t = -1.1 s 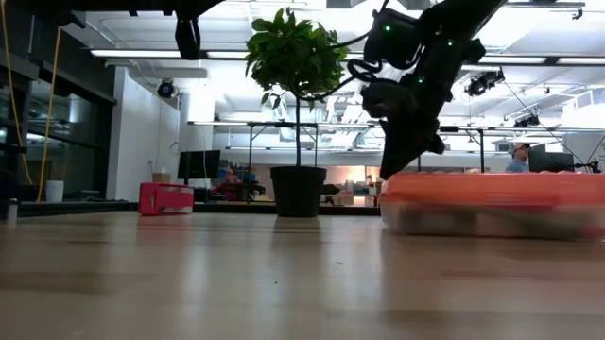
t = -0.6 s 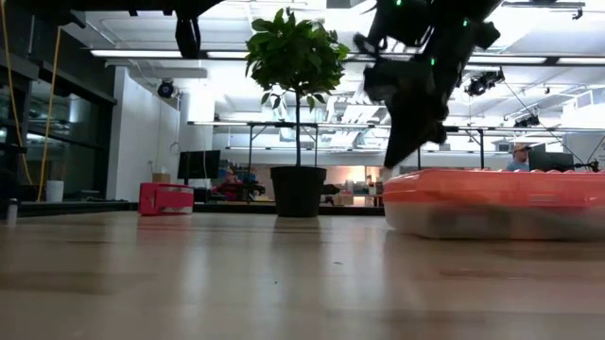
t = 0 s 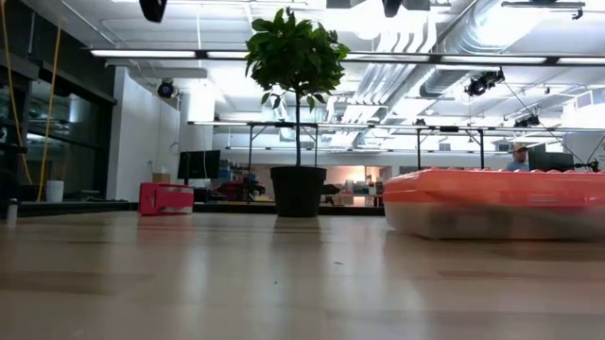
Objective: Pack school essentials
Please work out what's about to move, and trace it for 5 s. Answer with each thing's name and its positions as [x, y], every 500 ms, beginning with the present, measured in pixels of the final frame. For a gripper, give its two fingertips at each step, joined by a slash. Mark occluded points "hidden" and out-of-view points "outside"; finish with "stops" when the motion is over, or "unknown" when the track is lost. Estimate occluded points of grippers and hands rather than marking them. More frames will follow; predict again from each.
robot's left gripper: outside outside [167, 17]/[167, 17] [155, 59]/[155, 59] [154, 79]/[154, 79] stops
robot's right gripper: outside outside outside outside outside outside [481, 22]/[481, 22] [472, 85]/[472, 85] stops

